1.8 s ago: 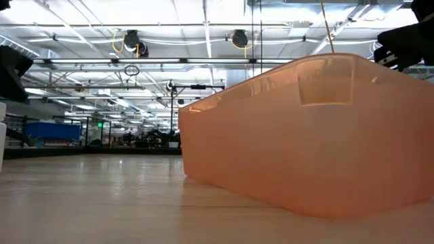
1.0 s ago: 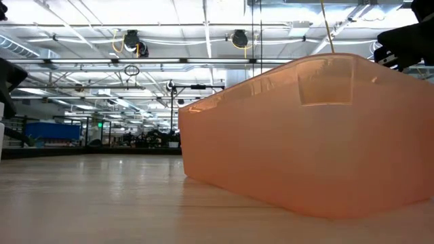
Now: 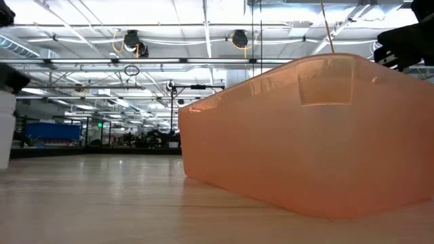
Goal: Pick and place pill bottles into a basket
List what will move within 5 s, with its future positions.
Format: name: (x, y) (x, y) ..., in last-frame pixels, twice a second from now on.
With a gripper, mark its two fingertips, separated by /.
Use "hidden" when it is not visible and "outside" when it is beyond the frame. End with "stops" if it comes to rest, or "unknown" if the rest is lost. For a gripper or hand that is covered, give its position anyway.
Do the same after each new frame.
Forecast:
white pill bottle: (0, 131) (70, 53) (157, 18) (256, 24) hidden hidden hidden hidden hidden hidden hidden
robot's left gripper: (4, 121)/outside (86, 42)/(60, 18) (171, 2)/outside outside (292, 99)/(293, 87) (293, 97)/(297, 74) (275, 49)/(272, 30) (184, 18)/(183, 16) (70, 29)/(60, 24) (71, 38)/(63, 34) (88, 44)/(81, 41)
robot's right gripper: (396, 46)/(395, 47) (396, 46)/(395, 47) (396, 46)/(395, 47) (396, 46)/(395, 47) (396, 47)/(395, 48) (396, 48)/(395, 48) (396, 47)/(395, 47) (396, 47)/(395, 48) (395, 46)/(395, 46) (361, 34)/(361, 34) (370, 19)/(369, 20)

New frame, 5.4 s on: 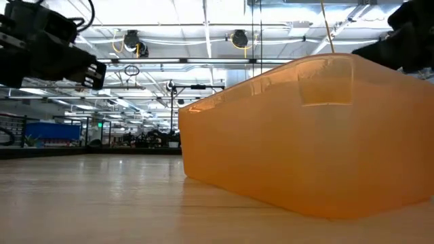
robot's left gripper: (94, 57)/(87, 54) (116, 62)/(112, 59) (110, 72)/(107, 69) (101, 64)/(98, 61) (101, 61)/(98, 58) stops
robot's right gripper: (366, 44)/(366, 44) (357, 50)/(356, 51) (363, 39)/(363, 40) (361, 52)/(361, 52) stops

